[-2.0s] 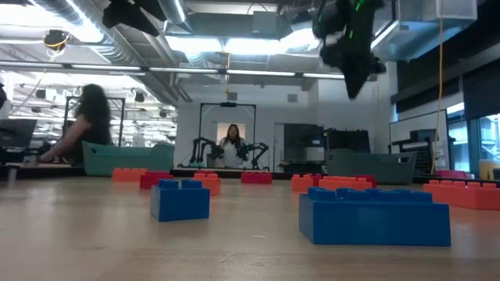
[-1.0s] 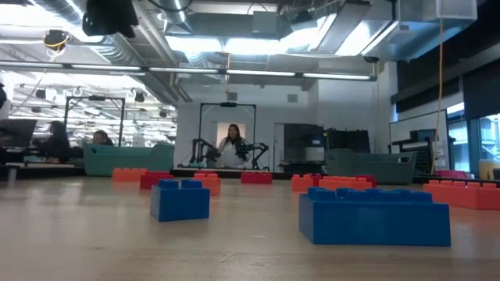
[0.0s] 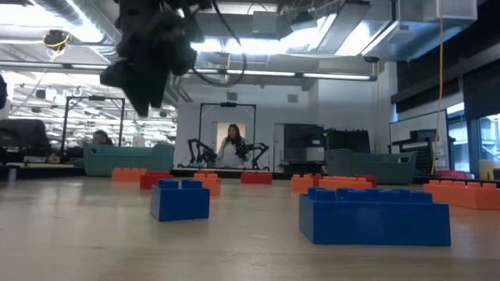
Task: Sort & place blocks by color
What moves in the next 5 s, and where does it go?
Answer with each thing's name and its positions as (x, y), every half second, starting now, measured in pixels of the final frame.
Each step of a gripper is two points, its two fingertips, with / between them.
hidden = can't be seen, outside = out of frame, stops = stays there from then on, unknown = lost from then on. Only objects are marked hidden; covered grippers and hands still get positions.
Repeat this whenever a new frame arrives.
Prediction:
robot's left gripper: (144, 119)/(155, 112) (157, 145)/(168, 142) (151, 164)/(162, 165) (152, 165)/(164, 166) (154, 164)/(167, 165) (154, 164)/(166, 165) (154, 164)/(167, 165) (150, 164)/(162, 165) (151, 165)/(168, 165) (151, 164)/(172, 165) (154, 163)/(175, 164)

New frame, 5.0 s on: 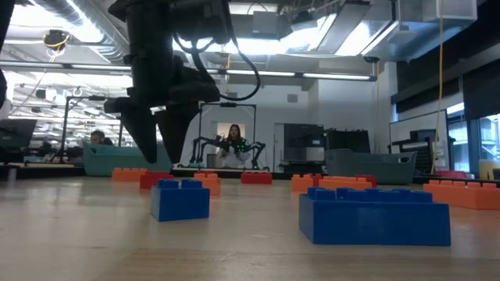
red block: (157, 180) (157, 180) (157, 180) (159, 180) (164, 177) (177, 146) (233, 71) (280, 13) (341, 4) hidden hidden
robot's left gripper: (154, 163)/(175, 164) (154, 163)/(175, 164) (144, 187)/(164, 193) (147, 190)/(164, 195) (151, 188)/(162, 191) (162, 158)/(171, 158) (236, 73)/(243, 66) (278, 24)/(284, 13) (352, 13)/outside outside outside

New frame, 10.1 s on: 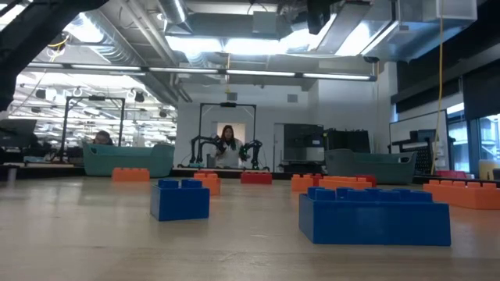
robot's left gripper: outside outside outside (316, 41)/(317, 19) (286, 31)/(288, 14) outside outside outside stops

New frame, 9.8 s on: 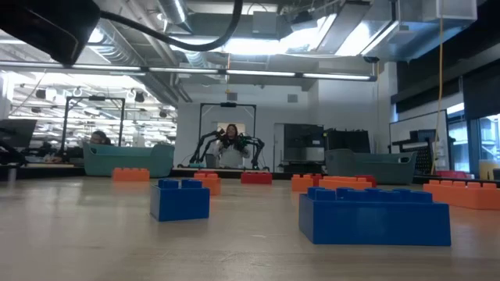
robot's left gripper: outside outside outside outside outside (66, 102)/(74, 97) (138, 85)/(148, 84) (159, 105)/(168, 104) (158, 147)/(167, 147) (160, 166)/(170, 166) (157, 149)/(170, 149)

